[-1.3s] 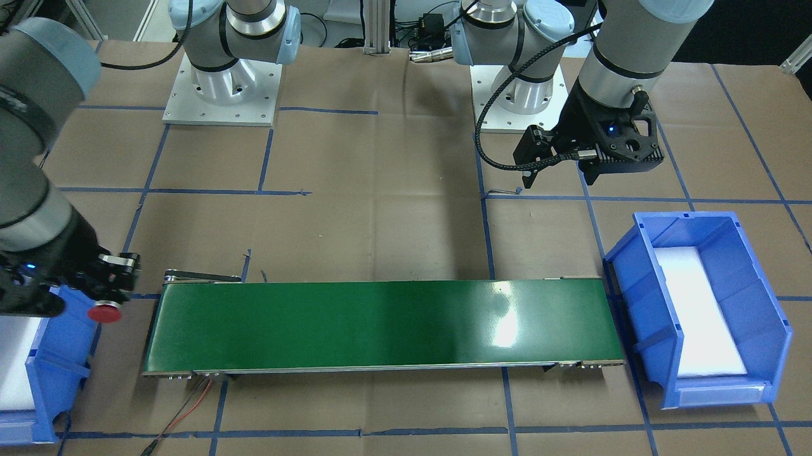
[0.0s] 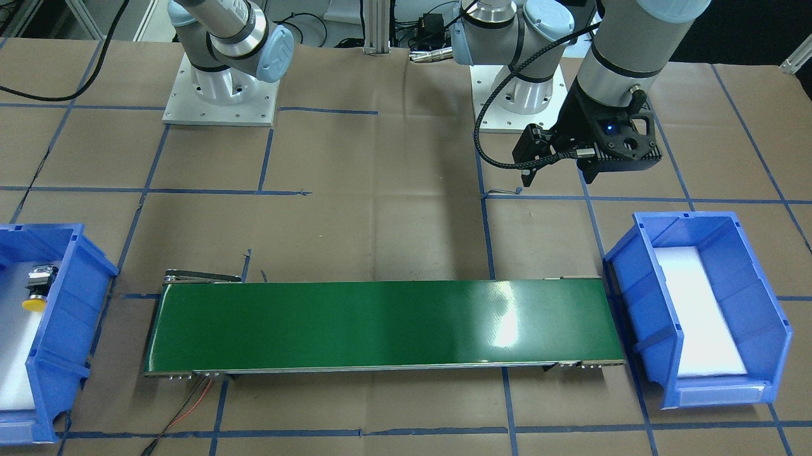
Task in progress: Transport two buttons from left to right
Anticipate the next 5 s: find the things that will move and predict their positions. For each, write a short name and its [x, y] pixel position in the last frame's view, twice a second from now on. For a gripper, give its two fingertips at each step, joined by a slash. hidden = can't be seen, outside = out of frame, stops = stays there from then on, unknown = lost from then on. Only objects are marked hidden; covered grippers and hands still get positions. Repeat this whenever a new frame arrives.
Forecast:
robot's right gripper: outside [12, 349]/outside [32, 355]/[10, 355] [34, 358]/outside [22, 333]/outside [68, 277]/[3, 273] [184, 176]/[109, 185] [223, 130]/[154, 142] [225, 103]/[156, 108] [225, 111]/[156, 114] [226, 115]/[157, 118]

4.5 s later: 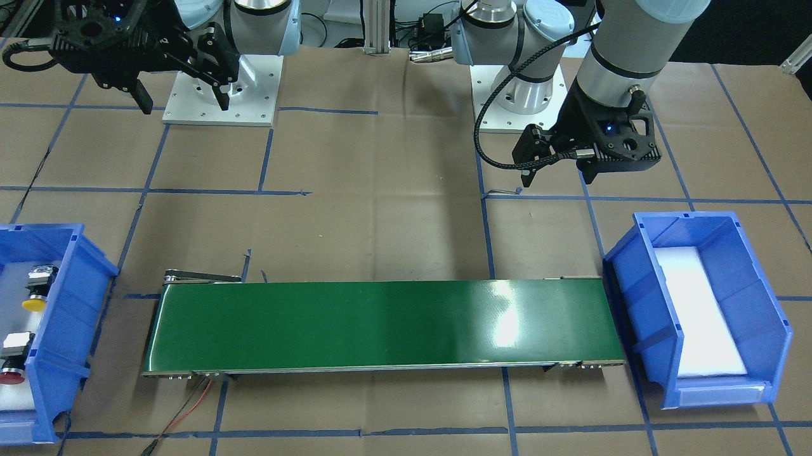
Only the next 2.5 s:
robot's right gripper: [225, 110]/[156, 114] [226, 115]/[157, 118] [228, 122]/[160, 125] [228, 123]/[160, 127] [228, 126]/[161, 129] [229, 132]/[162, 135]

